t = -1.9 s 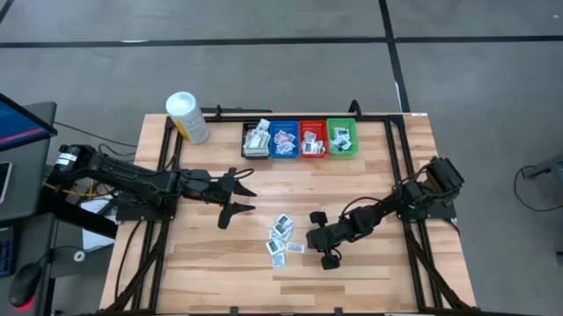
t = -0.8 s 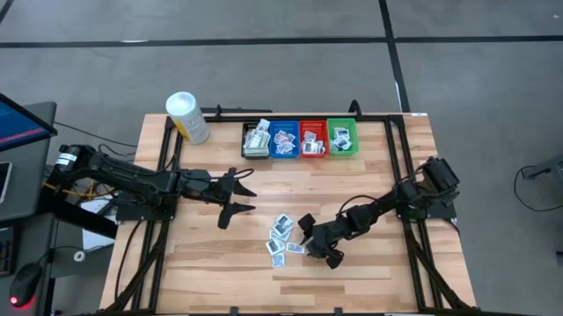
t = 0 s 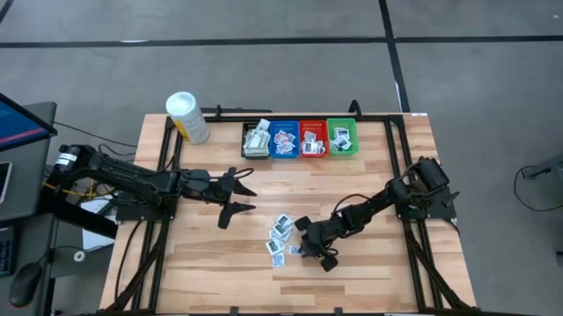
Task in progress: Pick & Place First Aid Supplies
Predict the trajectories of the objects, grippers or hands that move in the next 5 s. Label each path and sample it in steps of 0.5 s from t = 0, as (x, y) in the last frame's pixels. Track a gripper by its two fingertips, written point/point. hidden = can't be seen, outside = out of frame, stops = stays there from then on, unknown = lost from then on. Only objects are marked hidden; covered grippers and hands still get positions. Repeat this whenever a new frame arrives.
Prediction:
small white and blue packet: (297, 250) (299, 251) (301, 248) (301, 247) (301, 246) (301, 246) (301, 243) (290, 223) (285, 202) stops
robot's left gripper: (256, 196)/(255, 208) (256, 196)/(255, 208) (256, 196)/(255, 208) (256, 196)/(255, 208) (256, 196)/(255, 207) (256, 196)/(255, 207) (257, 196)/(255, 207) (258, 194)/(257, 205) (258, 185)/(256, 198) (256, 179)/(255, 194) (274, 186)/(271, 201)
robot's right gripper: (302, 254)/(299, 251) (301, 255)/(301, 255) (303, 251)/(303, 251) (304, 252)/(301, 246) (305, 256)/(301, 244) (304, 250)/(303, 248) (302, 246)/(302, 246) (292, 227)/(292, 227) (284, 195)/(284, 195) (287, 199)/(287, 199) (284, 202)/(284, 202)

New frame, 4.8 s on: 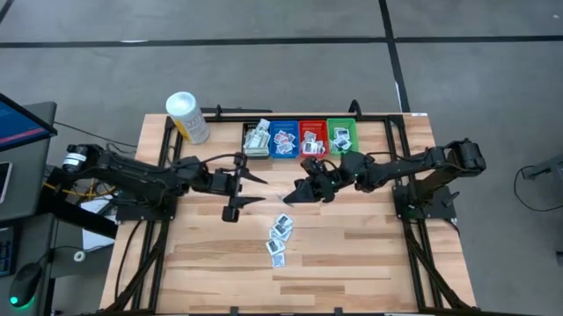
small white and blue packet: (284, 200) (285, 200) (285, 199) (285, 198) (281, 188) (278, 161) (276, 131) (279, 133) stops
robot's left gripper: (266, 184)/(264, 198) (281, 191)/(277, 205) (279, 195)/(278, 200) (278, 195)/(278, 195) (278, 187)/(278, 187) (279, 164)/(278, 165) (277, 129)/(277, 129) (276, 127)/(276, 127) (280, 123)/(283, 128) (275, 130)/(277, 135) (258, 147)/(259, 153)
robot's right gripper: (284, 201)/(284, 201) (285, 203)/(285, 203) (284, 199)/(284, 199) (282, 196)/(282, 196) (281, 188)/(279, 186) (289, 181)/(292, 175) (306, 174)/(309, 166) (310, 161)/(312, 155) (314, 153)/(317, 147) (312, 153)/(315, 147) (304, 176)/(304, 170)

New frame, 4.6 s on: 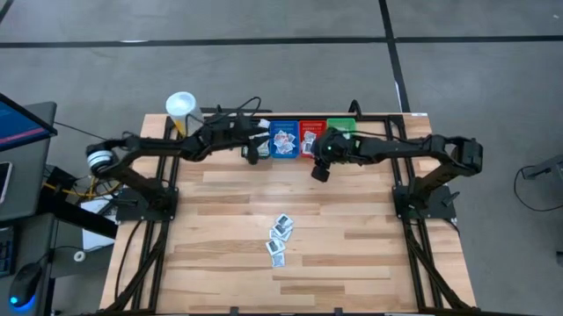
white packet with dark label: (284, 221) (284, 221) (284, 221) (284, 221) (284, 221) (284, 218) (283, 214) (285, 187) (290, 154) (302, 139) (310, 139)
robot's left gripper: (271, 131)/(273, 137) (255, 152)/(256, 158) (253, 176)/(254, 182) (255, 190)/(255, 196) (255, 191)/(255, 197) (255, 191)/(255, 197) (255, 192)/(255, 198) (255, 191)/(255, 197) (254, 189)/(255, 195) stops
robot's right gripper: (311, 156)/(313, 150) (300, 183)/(300, 177) (292, 212)/(290, 206) (287, 226)/(284, 220) (288, 228)/(285, 222) (288, 224)/(288, 224) (288, 218)/(288, 218) (283, 188)/(283, 188) (294, 160)/(294, 160) (304, 132)/(304, 132) (310, 138)/(310, 135)

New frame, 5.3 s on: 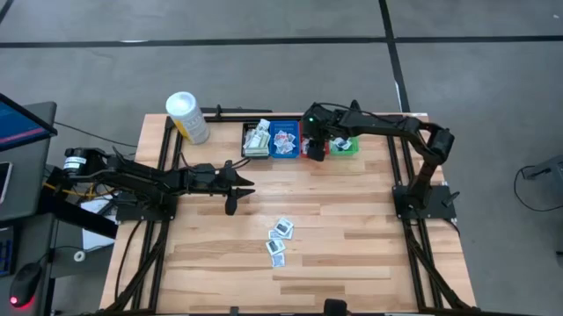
robot's left gripper: (254, 185)/(255, 191) (254, 185)/(255, 191) (254, 189)/(255, 195) (254, 199)/(254, 206) (254, 203)/(253, 210) (253, 203)/(253, 210) (253, 203)/(253, 210) (254, 203)/(253, 210) (254, 203)/(253, 210) (253, 203)/(253, 210) (254, 198)/(254, 204)
robot's right gripper: (309, 141)/(311, 134) (300, 160)/(300, 149) (287, 204)/(283, 194) (284, 229)/(279, 219) (286, 236)/(281, 227) (289, 237)/(284, 230) (287, 236)/(284, 229) (286, 235)/(285, 234) (284, 230)/(284, 230) (278, 217)/(278, 217) (284, 182)/(284, 182)

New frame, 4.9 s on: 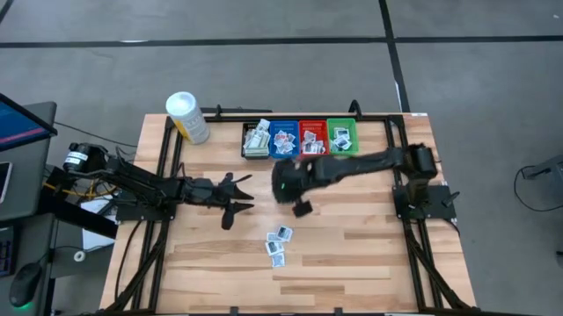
robot's left gripper: (254, 200)/(254, 207) (254, 185)/(255, 191) (252, 174)/(254, 180) (251, 167)/(253, 172) (249, 164)/(252, 169) (250, 164)/(252, 169) (252, 172)/(254, 177) (254, 184)/(255, 190) (254, 193)/(255, 198) stops
robot's right gripper: (282, 194)/(282, 194) (309, 136)/(309, 136) (315, 125)/(315, 125) (312, 137)/(312, 136) (310, 143)/(312, 136) (302, 158)/(302, 149) (295, 196)/(292, 187) (290, 217)/(286, 209) (285, 227)/(282, 220) (287, 236)/(284, 230) (290, 236)/(287, 232)

